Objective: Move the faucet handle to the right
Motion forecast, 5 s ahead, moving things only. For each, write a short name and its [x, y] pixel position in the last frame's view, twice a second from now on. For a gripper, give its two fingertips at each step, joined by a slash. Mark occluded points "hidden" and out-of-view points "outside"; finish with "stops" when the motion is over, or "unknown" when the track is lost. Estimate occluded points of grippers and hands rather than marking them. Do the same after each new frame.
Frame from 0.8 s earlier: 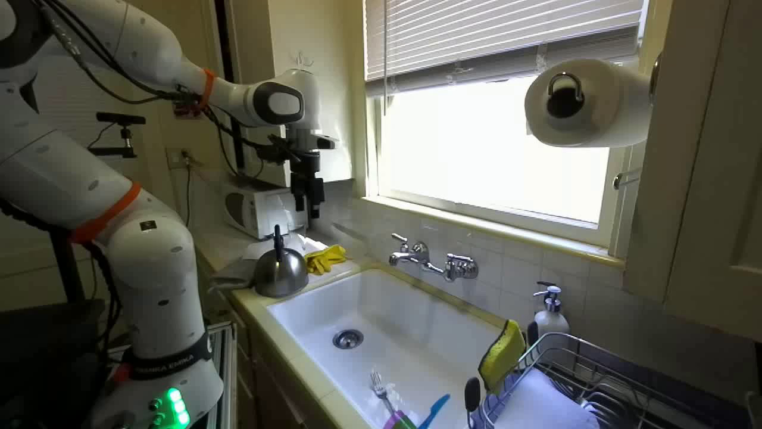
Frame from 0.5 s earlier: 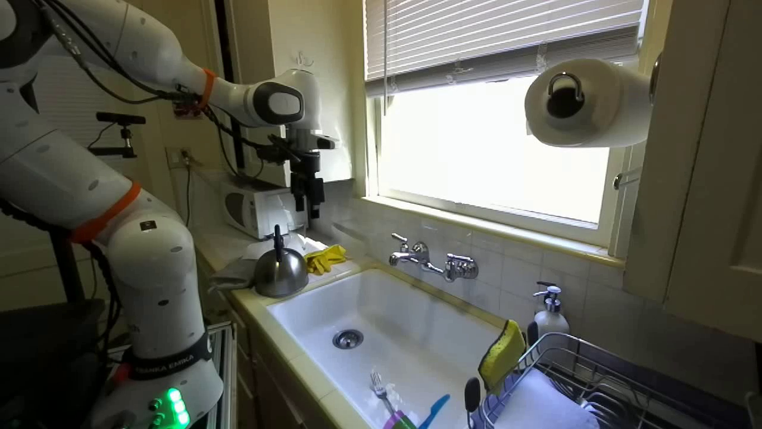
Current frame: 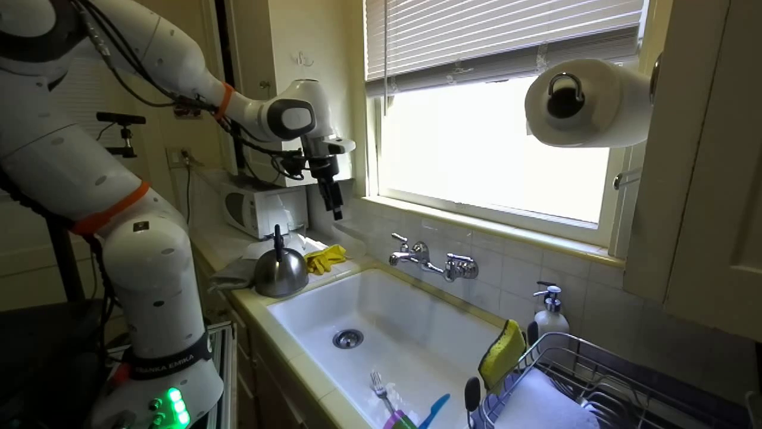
gripper: [339, 220]/[331, 212] [377, 228]/[375, 217] [385, 226]/[387, 213] [383, 228]/[392, 214] [363, 242]/[380, 230] [360, 242]/[378, 230] [360, 239]/[377, 225] [364, 237]/[381, 223] [368, 230]/[387, 217] [372, 223]/[394, 215] [369, 232]/[387, 221]

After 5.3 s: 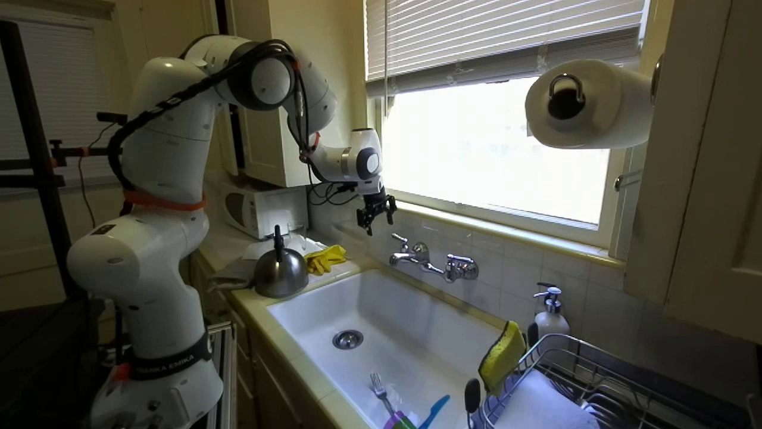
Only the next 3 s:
gripper: [371, 235]/[390, 224] [373, 250]/[390, 239] [368, 232]/[383, 220] [381, 241]/[395, 228] [384, 250]/[398, 237] [372, 245]/[389, 237] [363, 252]/[385, 249]

